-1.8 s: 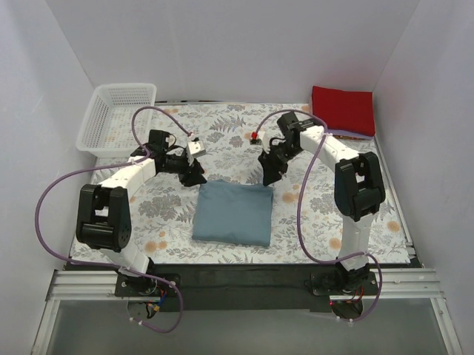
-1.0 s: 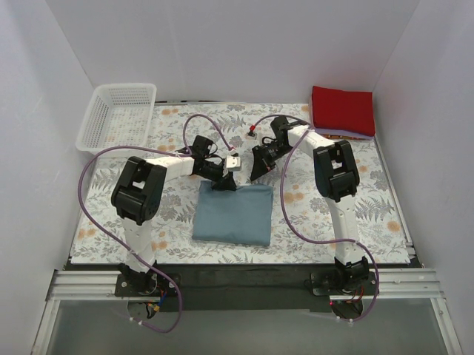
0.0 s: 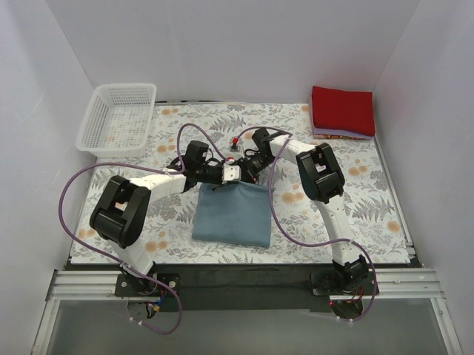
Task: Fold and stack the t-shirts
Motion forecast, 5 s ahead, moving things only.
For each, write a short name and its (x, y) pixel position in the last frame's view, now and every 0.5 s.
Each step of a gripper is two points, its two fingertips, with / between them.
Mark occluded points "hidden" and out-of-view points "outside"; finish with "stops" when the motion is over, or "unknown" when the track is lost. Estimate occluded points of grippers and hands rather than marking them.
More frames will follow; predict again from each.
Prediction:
folded blue t-shirt: (233, 213) (233, 213) (233, 213) (233, 213) (233, 197) (235, 188) (236, 184) stops
robot's left gripper: (239, 180)/(239, 182) (234, 176)/(235, 185) (207, 158)/(213, 168) (207, 178)/(211, 182) (203, 169)/(204, 170) (197, 157)/(209, 160) (221, 178)/(231, 178) (214, 210)/(222, 197) (206, 179)/(215, 175) (212, 163)/(221, 153) (194, 156)/(207, 151)
robot's right gripper: (235, 193)/(236, 193) (240, 185)/(241, 183) (258, 170)/(263, 160) (268, 188)/(271, 184) (267, 169)/(267, 169) (263, 153)/(274, 140) (245, 175)/(255, 169) (250, 202)/(258, 209) (255, 159)/(265, 160) (248, 154)/(257, 159) (262, 141)/(273, 143)

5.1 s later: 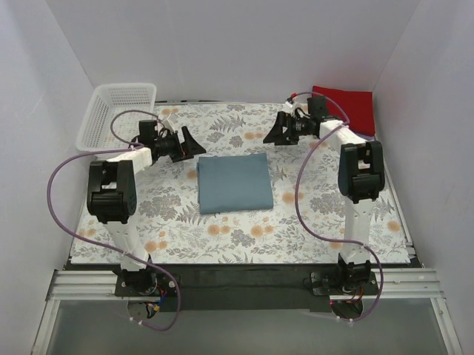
folded blue t-shirt: (236, 184) (236, 184) (236, 184) (236, 183) (237, 183) (244, 174) (263, 147) (285, 126) (299, 114) (307, 97) (306, 95)
robot's left gripper: (194, 156)/(207, 151) (244, 174)/(250, 197) (265, 202)/(264, 213) (268, 200)/(268, 202) (270, 196)/(270, 198) (270, 195)/(270, 197) (254, 175)/(261, 193) (235, 188)/(248, 207) (232, 189)/(245, 209) stops
robot's right gripper: (262, 141)/(273, 143) (280, 156)/(297, 156) (285, 178)/(301, 186) (277, 183)/(290, 195) (258, 182)/(268, 194) (254, 179)/(259, 184) (270, 145)/(270, 145) (303, 110)/(303, 110) (315, 95)/(315, 95) (320, 82)/(320, 82) (321, 81)/(321, 81)

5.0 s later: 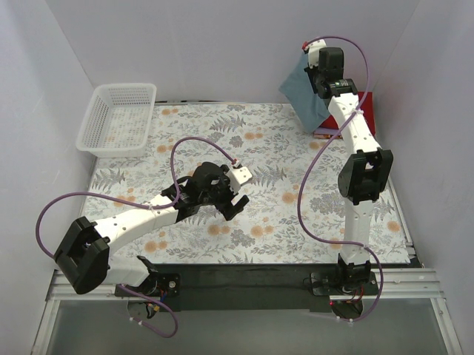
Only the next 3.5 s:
folded blue t-shirt: (306, 95) (310, 91) (314, 90) (325, 91) (334, 96) (343, 105) (349, 108) (348, 106)
robot's left gripper: (230, 188)/(244, 209) (230, 189)/(243, 209) (229, 189)/(242, 210) (229, 190)/(242, 211) (230, 190)/(242, 211) (230, 189)/(243, 210) (213, 164)/(232, 173) (175, 161)/(194, 160)
robot's right gripper: (321, 81)/(321, 81) (324, 77)/(324, 77) (332, 76)/(332, 76) (346, 77)/(346, 77) (348, 82)/(348, 82) (355, 96)/(380, 90) (359, 80)/(386, 71) (325, 149)/(348, 141)

